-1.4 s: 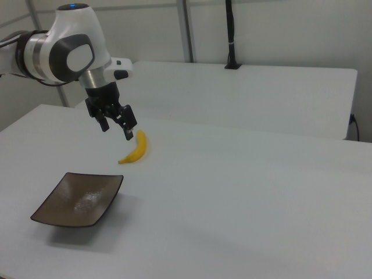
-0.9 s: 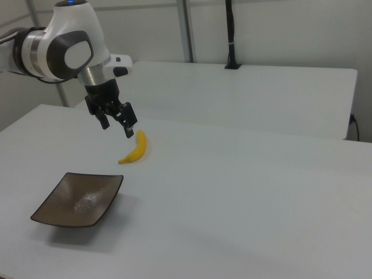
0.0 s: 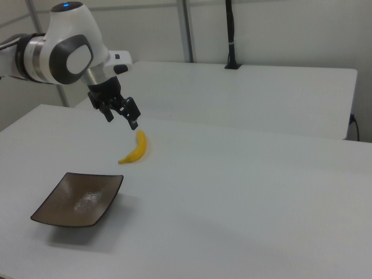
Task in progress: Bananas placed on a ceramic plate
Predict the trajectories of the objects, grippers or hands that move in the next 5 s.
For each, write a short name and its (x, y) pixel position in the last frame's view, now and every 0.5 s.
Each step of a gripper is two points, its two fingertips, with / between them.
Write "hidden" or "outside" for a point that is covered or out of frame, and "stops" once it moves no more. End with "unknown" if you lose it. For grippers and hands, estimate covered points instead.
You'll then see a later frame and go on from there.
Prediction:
yellow banana: (138, 150) (138, 150) (138, 150) (138, 150) (137, 149) (136, 142) (135, 136) (120, 144) (99, 157) (81, 172) (78, 195)
gripper: (135, 127)/(113, 120) (141, 123)/(119, 117) (144, 129)/(123, 123) (144, 143)/(124, 139) (148, 148)/(129, 146) (143, 149)/(136, 149) (146, 136)/(139, 135) (128, 133)/(121, 132) (105, 154)/(97, 153) (96, 168)/(83, 166) (101, 160)/(77, 157)

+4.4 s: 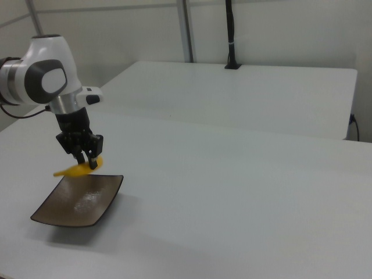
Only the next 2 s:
yellow banana: (82, 168) (79, 191) (77, 201) stops
gripper: (95, 166)/(85, 165) (101, 163)/(76, 159) (108, 143)/(84, 139) (122, 130)/(101, 124) (121, 131)/(99, 126)

